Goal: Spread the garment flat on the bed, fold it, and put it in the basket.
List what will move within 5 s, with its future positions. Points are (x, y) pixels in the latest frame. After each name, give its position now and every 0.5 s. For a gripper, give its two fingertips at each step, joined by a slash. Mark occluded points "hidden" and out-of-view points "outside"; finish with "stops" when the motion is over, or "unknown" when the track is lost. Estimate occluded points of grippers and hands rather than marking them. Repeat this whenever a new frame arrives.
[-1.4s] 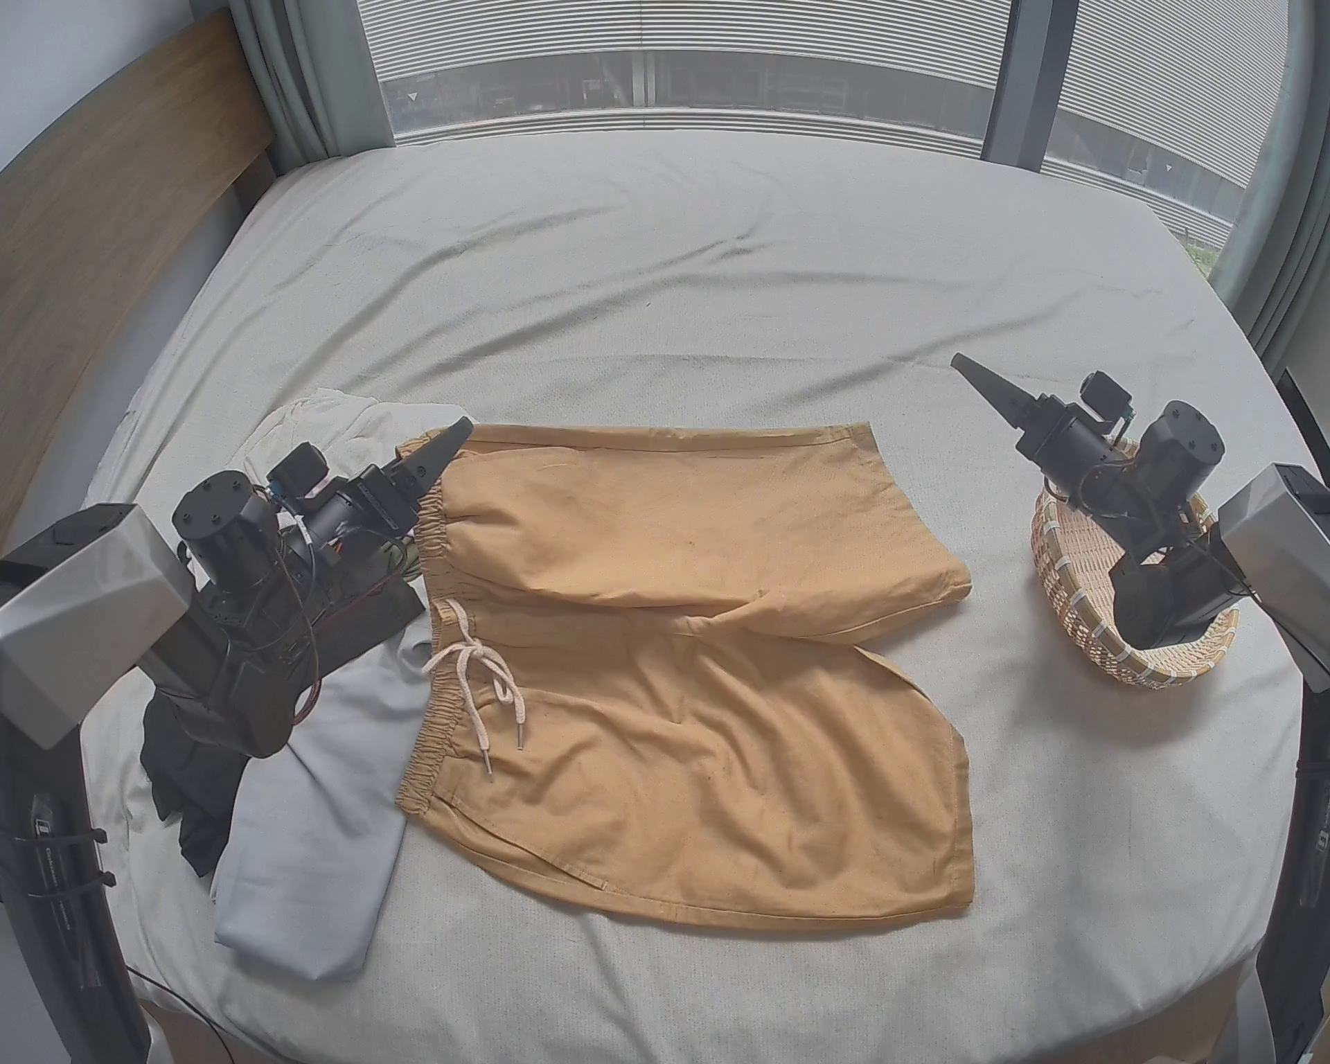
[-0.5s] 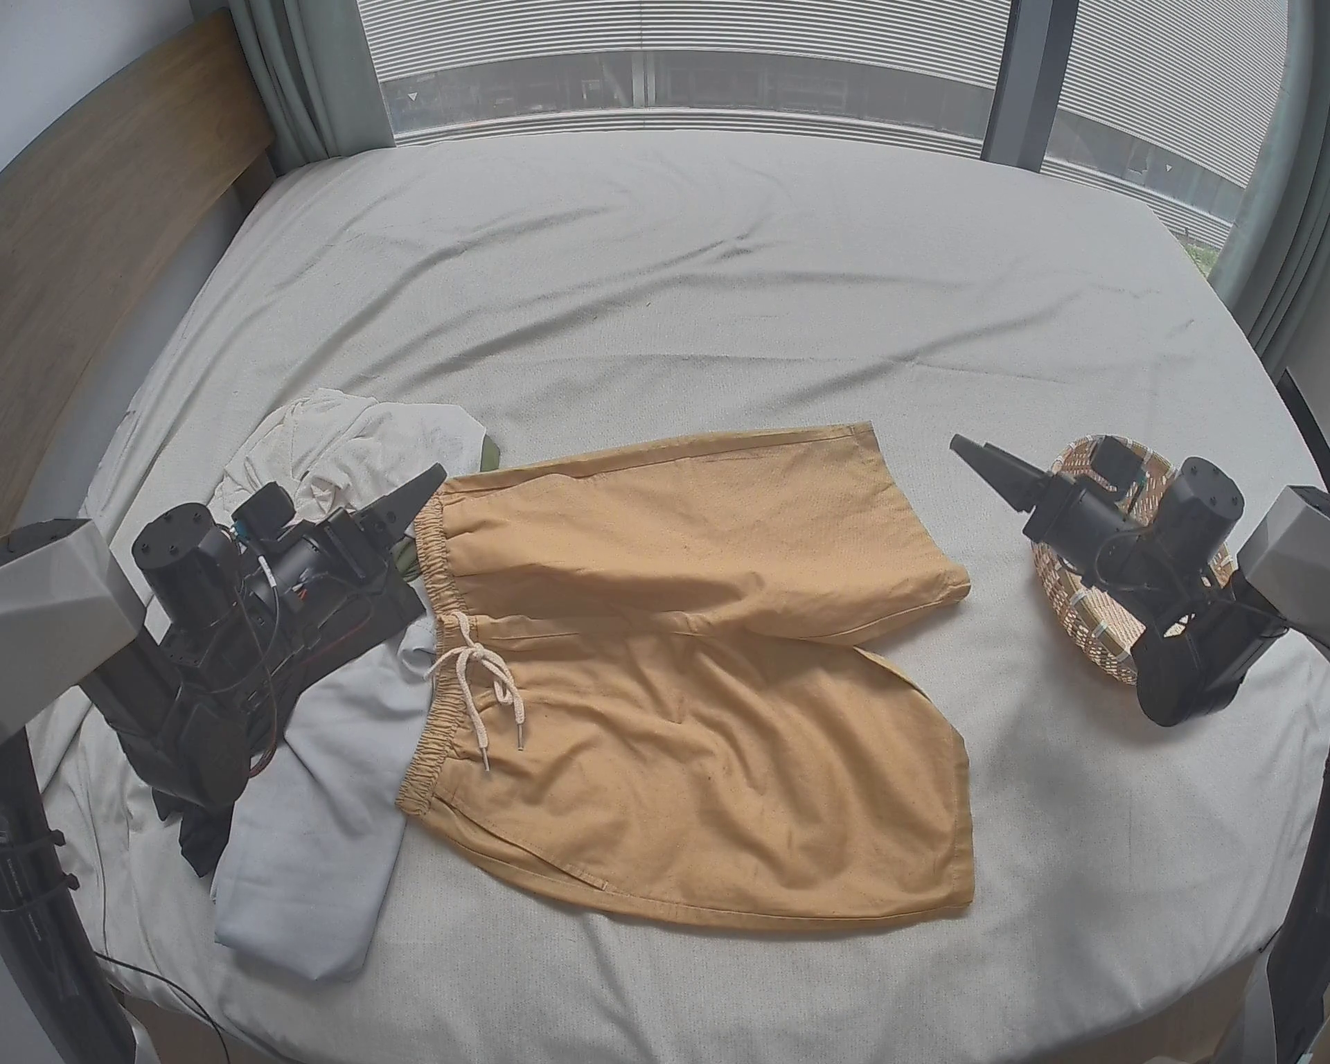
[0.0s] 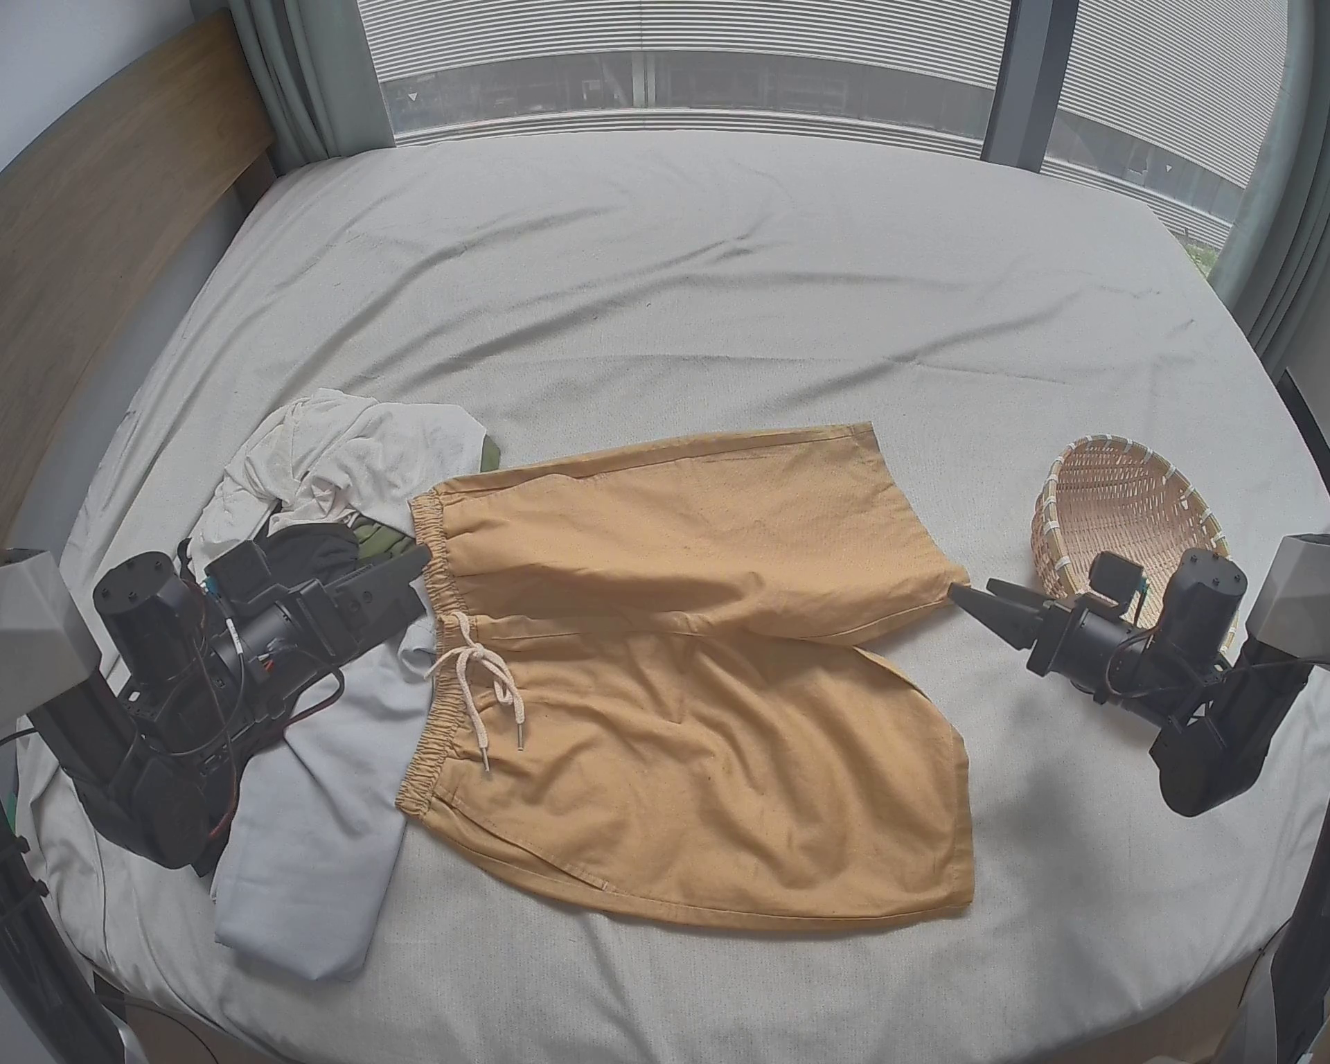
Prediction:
robot's left gripper: (372, 571)/(425, 555) (403, 606)/(460, 593) (409, 611)/(465, 599) (411, 612)/(468, 601) (415, 618)/(471, 607) (416, 622)/(473, 611) stops
robot's right gripper: (954, 590)/(992, 584) (925, 661)/(971, 639) (894, 681)/(941, 656) (907, 681)/(909, 679) (913, 666)/(915, 664) (904, 660)/(946, 640) (914, 702)/(967, 685) (898, 759)/(946, 750) (907, 694)/(942, 698) (922, 682)/(958, 691) (938, 676)/(976, 682)

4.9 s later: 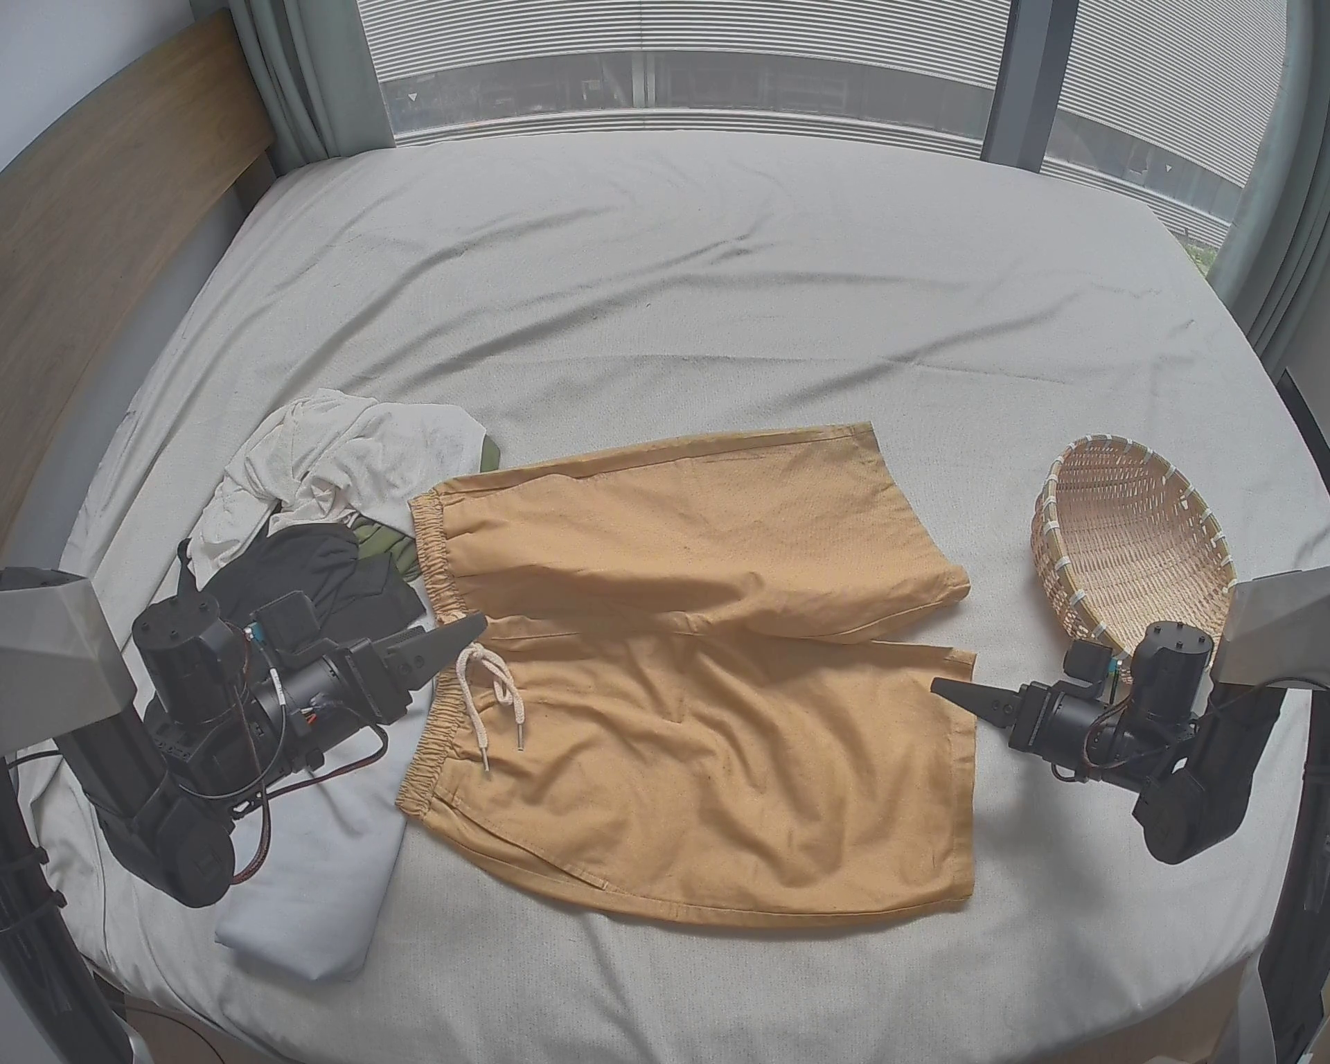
robot's left gripper: (421, 630)/(479, 620) (422, 630)/(480, 620) (427, 637)/(484, 628) (425, 646)/(483, 636) (422, 663)/(483, 660) (395, 697)/(456, 695) (374, 757)/(435, 752) (381, 798)/(441, 788) (392, 809)/(452, 798) (404, 801)/(464, 790) (429, 796)/(435, 795)
robot's right gripper: (937, 678)/(974, 687) (933, 667)/(974, 666) (950, 655)/(953, 655) (956, 624)/(959, 624) (936, 625)/(977, 623) (947, 586)/(997, 577) (960, 610)/(1008, 592) stops

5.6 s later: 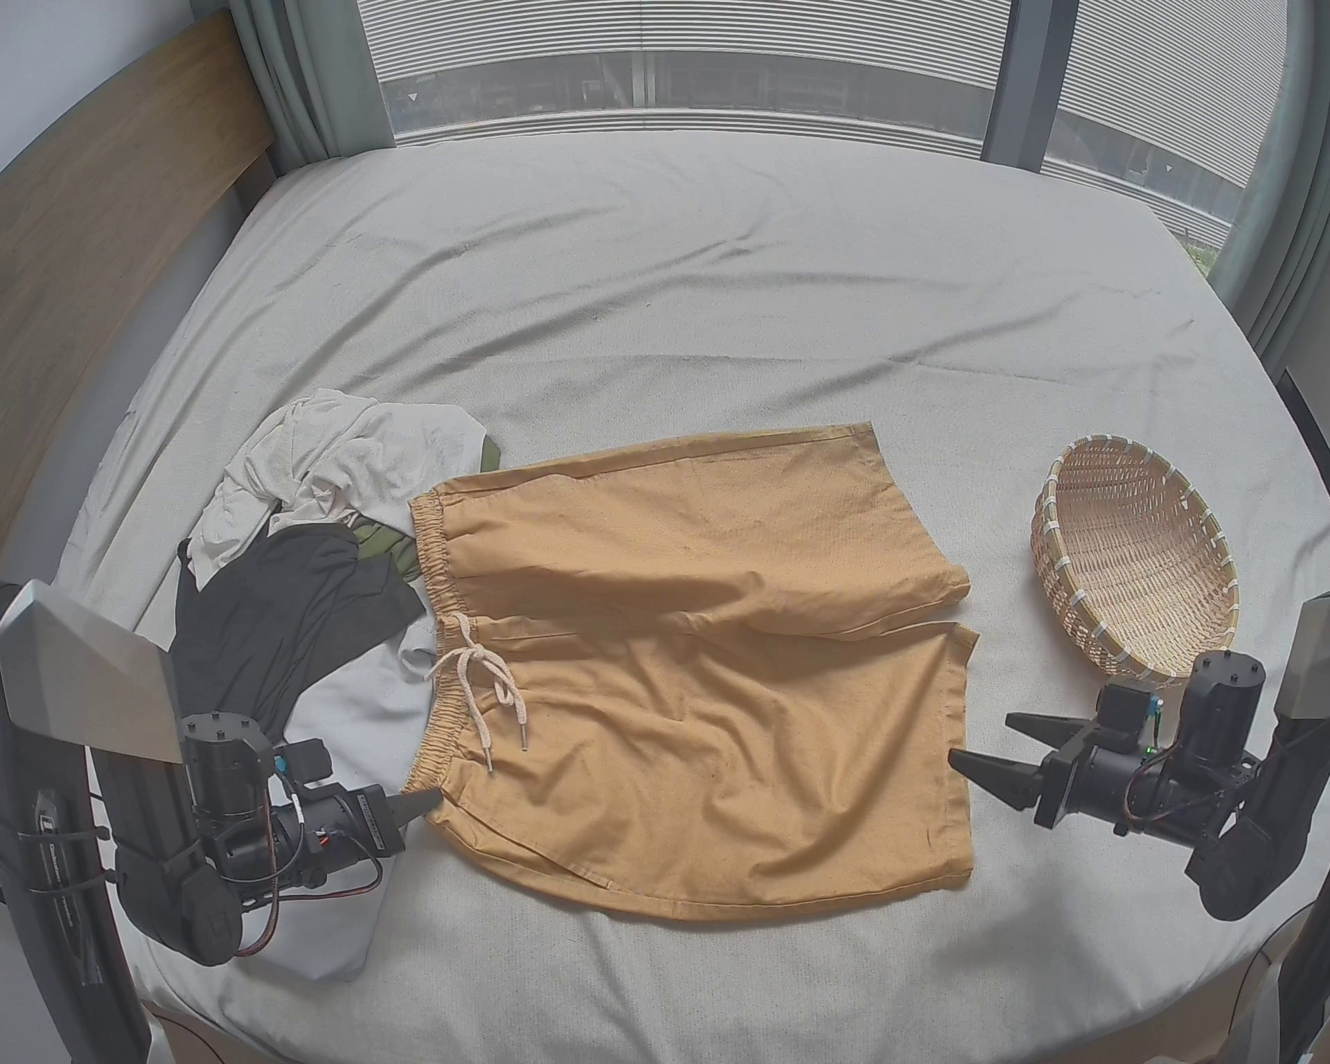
tan drawstring shorts: (698, 677) (698, 677) (698, 677) (698, 677) (699, 677) (700, 677) (704, 689) (708, 704) (712, 718) (713, 735) (714, 747)
robot's left gripper: (434, 795)/(439, 795) (434, 794)/(439, 794) (435, 793)/(440, 793) (438, 795)/(443, 794) (438, 795)/(443, 795) (437, 794)/(442, 793) (426, 820)/(431, 820) (424, 856)/(429, 857) (426, 887)/(432, 889) (435, 948)/(441, 950) (429, 957)/(435, 960)
robot's right gripper: (955, 757)/(1012, 722) (951, 851)/(1009, 810) (926, 902)/(983, 861) (914, 893)/(970, 854) (932, 879)/(948, 868) (948, 873)/(952, 871) (960, 887)/(964, 884) (972, 909)/(976, 906) (979, 934)/(983, 931) (985, 959)/(988, 956) (990, 968)/(993, 964)

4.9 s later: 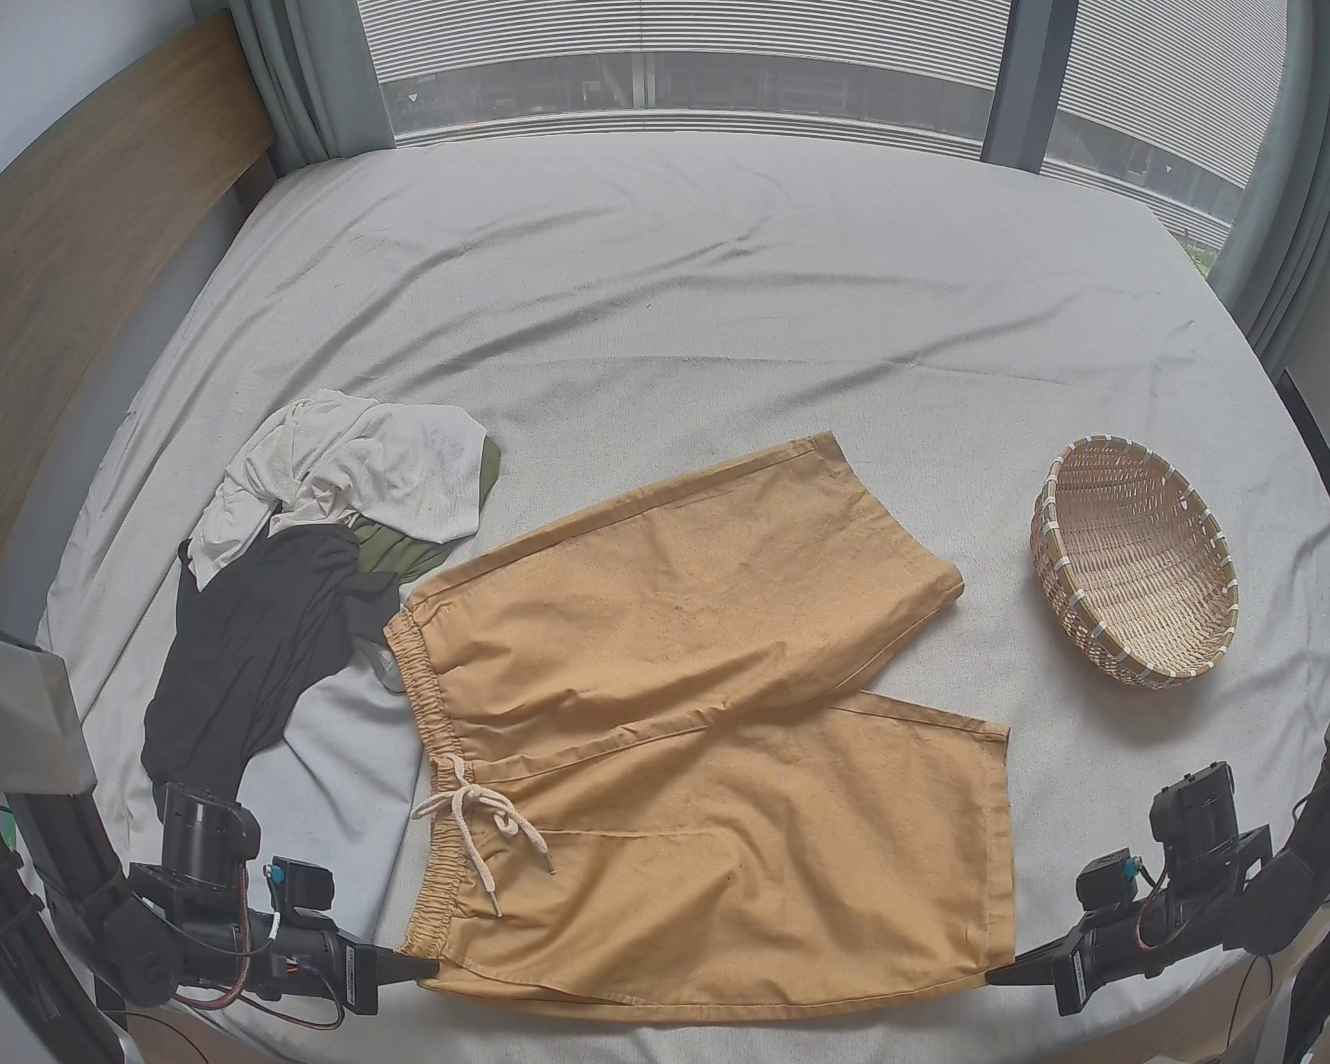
tan drawstring shorts: (715, 750) (709, 734) (700, 688) (709, 669) (712, 645) (714, 628) (712, 618) (707, 609) (703, 600) (698, 602) (682, 613)
robot's left gripper: (429, 966)/(435, 968) (429, 850)/(434, 853) (433, 811)/(438, 813) (431, 767)/(436, 768) (426, 748)/(431, 748) (408, 700)/(413, 699) (407, 692)/(412, 692) (400, 675)/(405, 674) (396, 670)/(401, 668) (401, 676)/(406, 674) (371, 664)/(405, 645)
robot's right gripper: (990, 972)/(993, 969) (988, 889)/(991, 885) (998, 737)/(1001, 735) (998, 651)/(1001, 650) (993, 569)/(996, 569) (970, 495)/(973, 495) (941, 431)/(944, 431) (928, 399)/(932, 399) (910, 374)/(914, 375) (892, 395)/(895, 395) (867, 387)/(916, 396)

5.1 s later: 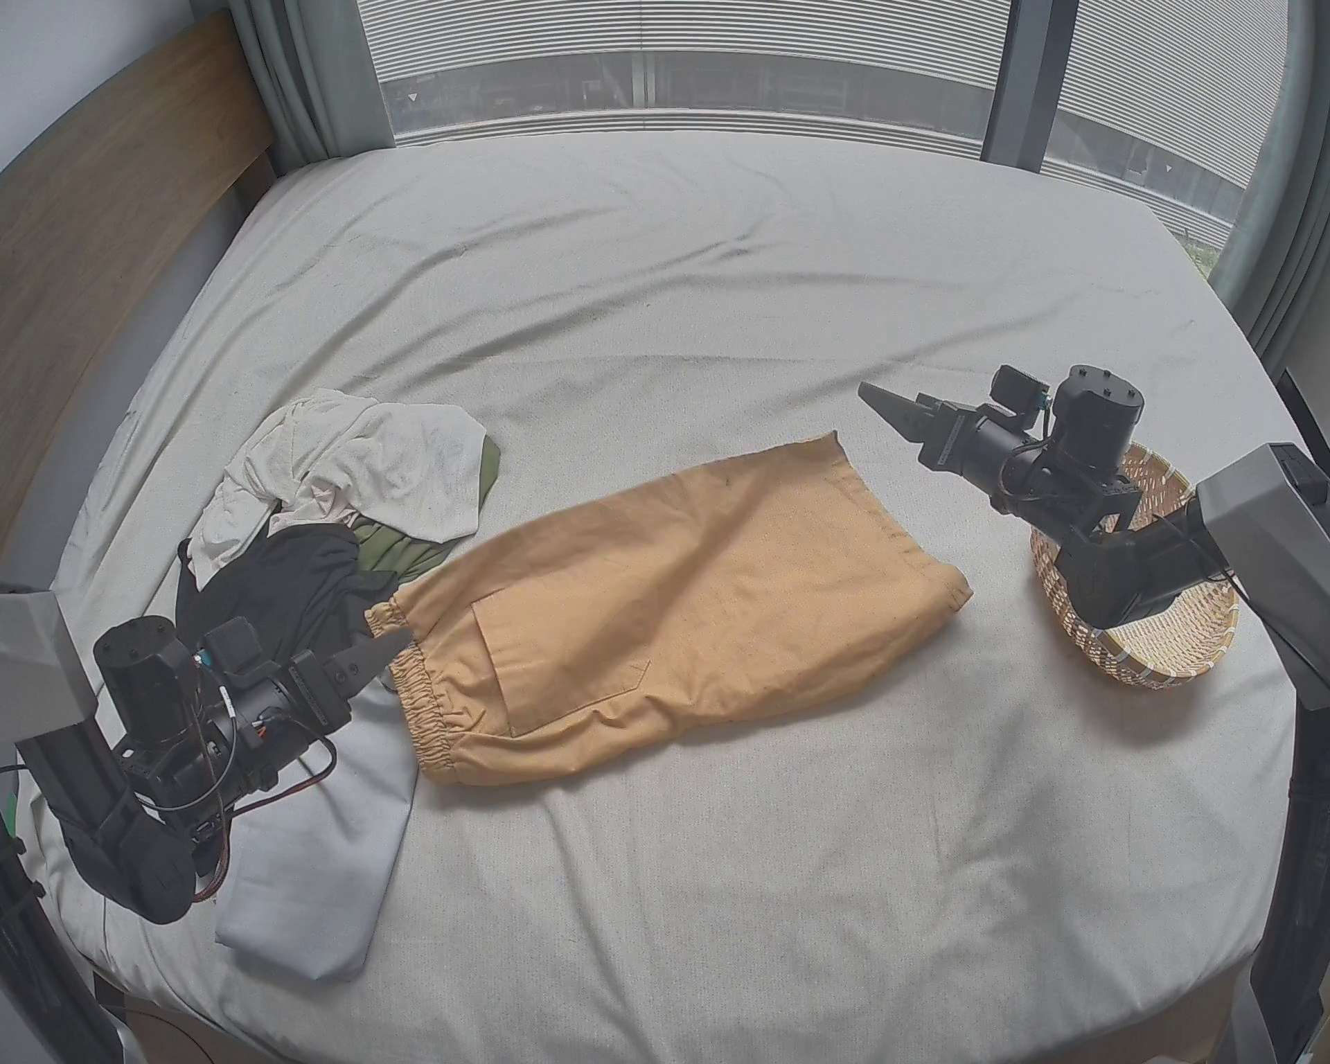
robot's left gripper: (356, 657)/(403, 628) (354, 653)/(406, 621) (372, 666)/(425, 638) (398, 689)/(455, 668) (405, 700)/(464, 681) stops
robot's right gripper: (860, 382)/(920, 393) (843, 420)/(906, 430) (862, 456)/(922, 463) (881, 523)/(936, 522) (866, 610)/(924, 606) (862, 656)/(921, 652) (869, 653)/(927, 653) (851, 647)/(909, 646) (824, 638)/(886, 637) (839, 640)/(871, 640) (844, 657)/(848, 657)

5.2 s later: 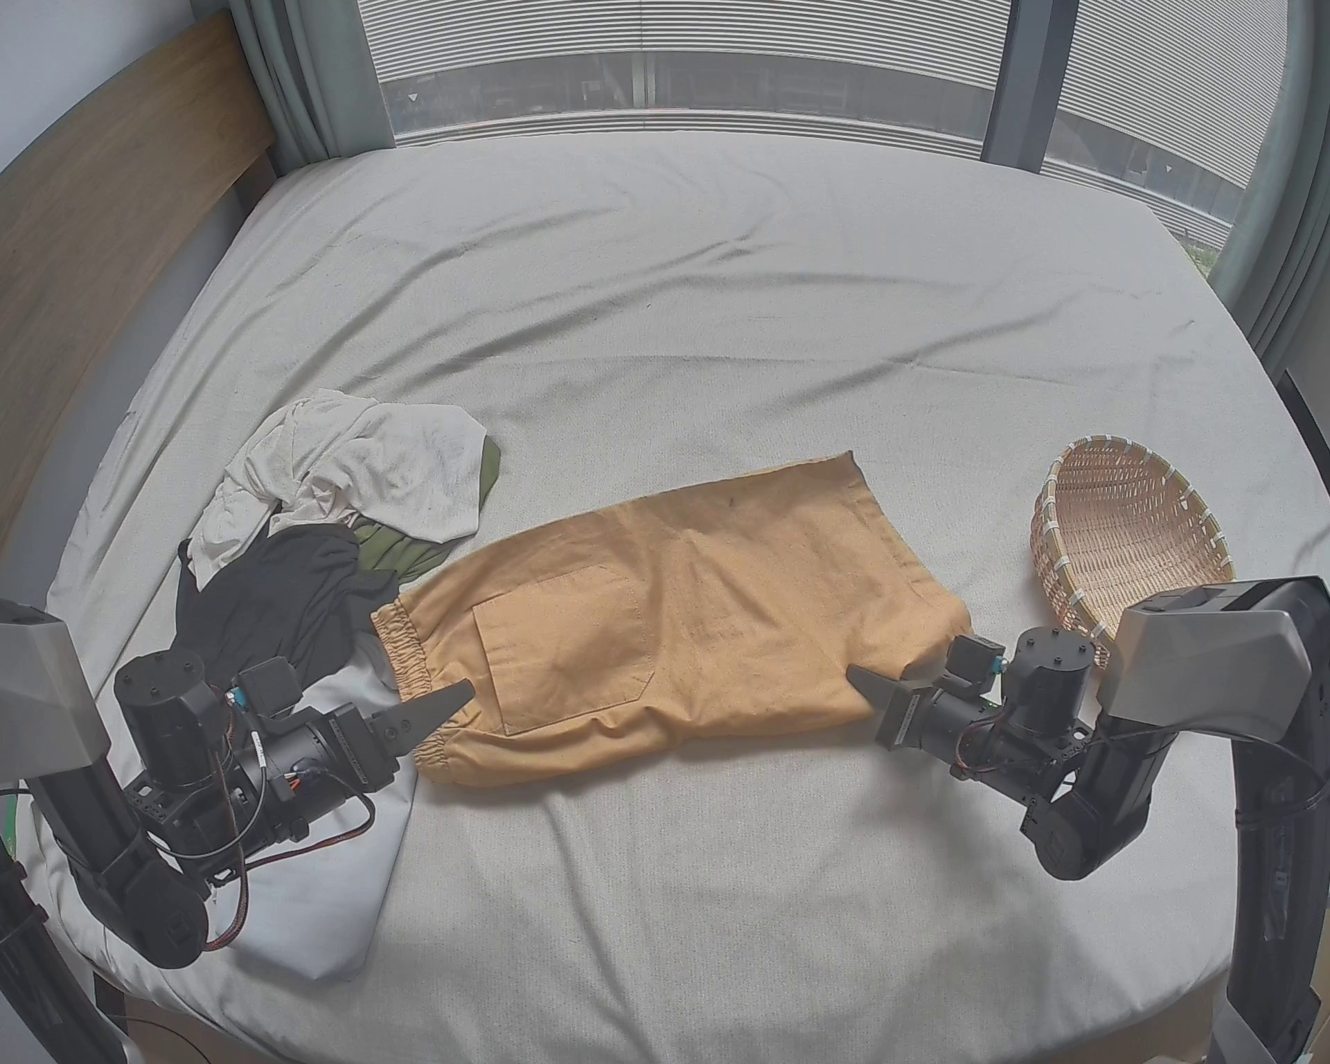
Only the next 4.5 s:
tan drawstring shorts: (684, 628) (738, 675) (779, 713) (789, 722) stops
robot's left gripper: (408, 708)/(467, 688) (408, 709)/(467, 689) (415, 727)/(475, 707) (417, 732)/(477, 712) (416, 730)/(476, 710) (416, 729)/(476, 708) (420, 737)/(479, 716) (433, 760)/(499, 740) (459, 782)/(530, 762) (487, 778)/(558, 758)
robot's right gripper: (854, 667)/(858, 667) (917, 737)/(921, 736) (962, 778)/(966, 776) (976, 782)/(981, 781) (950, 825)/(1020, 805) (888, 896)/(961, 857) (851, 894)/(920, 836) (851, 718)/(911, 668) (871, 681)/(929, 639) (873, 680)/(931, 640)

